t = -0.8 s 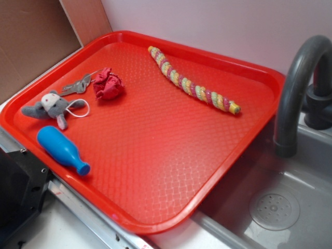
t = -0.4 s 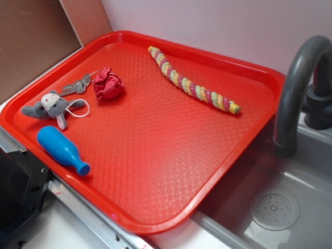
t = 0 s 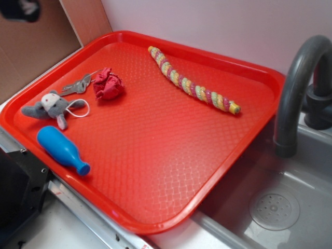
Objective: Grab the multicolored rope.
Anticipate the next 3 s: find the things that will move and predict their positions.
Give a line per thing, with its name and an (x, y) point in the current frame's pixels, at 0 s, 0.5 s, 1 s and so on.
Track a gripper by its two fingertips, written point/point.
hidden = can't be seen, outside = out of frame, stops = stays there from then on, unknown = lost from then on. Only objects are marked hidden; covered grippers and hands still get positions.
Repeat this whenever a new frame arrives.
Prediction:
robot's right gripper: outside/(26, 20) (61, 31)/(108, 14) (120, 55)/(155, 31) (151, 75)/(183, 55) (159, 90)/(190, 73) (171, 90)/(191, 79) (169, 92)/(182, 85)

